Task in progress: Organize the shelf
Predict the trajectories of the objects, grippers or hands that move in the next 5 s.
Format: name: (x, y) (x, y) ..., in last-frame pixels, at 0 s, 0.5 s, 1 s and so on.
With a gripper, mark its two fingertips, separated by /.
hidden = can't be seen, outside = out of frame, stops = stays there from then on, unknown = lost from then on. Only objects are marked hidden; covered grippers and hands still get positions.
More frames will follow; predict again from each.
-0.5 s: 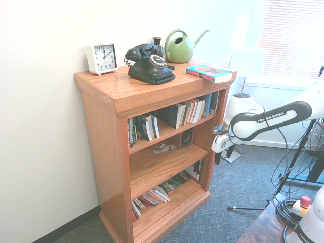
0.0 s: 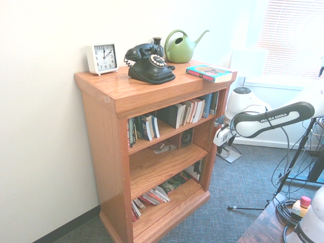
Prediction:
teal and red book: (210, 73) (210, 73) (210, 73) (210, 73) (210, 73) (210, 73) (210, 73) (210, 73) (211, 73) (215, 74) (230, 79)
robot gripper: (219, 154)/(228, 148) (222, 132)/(228, 132) (224, 111)/(229, 117) (226, 90)/(229, 101) (222, 83)/(224, 95) (219, 77)/(220, 89) (216, 73)/(216, 84) (216, 74)/(216, 83) (217, 74)/(217, 81) (221, 75)/(221, 81) (236, 81)/(233, 86)

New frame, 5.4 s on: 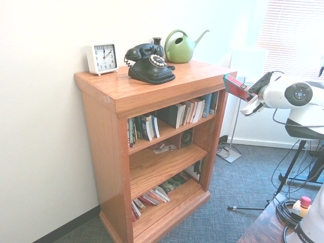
teal and red book: (243, 92) (222, 117) (205, 129) (193, 130) (182, 129) (172, 128) (168, 125) (165, 126) (163, 126) (162, 125) (161, 124)
robot gripper: (249, 94)/(245, 98) (228, 118)/(224, 121) (211, 129)/(207, 132) (198, 129)/(194, 131) (187, 128)/(183, 130) (177, 127)/(173, 129) (172, 124)/(168, 127) (169, 126)/(165, 128) (168, 125)/(163, 128) (167, 123)/(160, 127) (167, 123)/(158, 127)

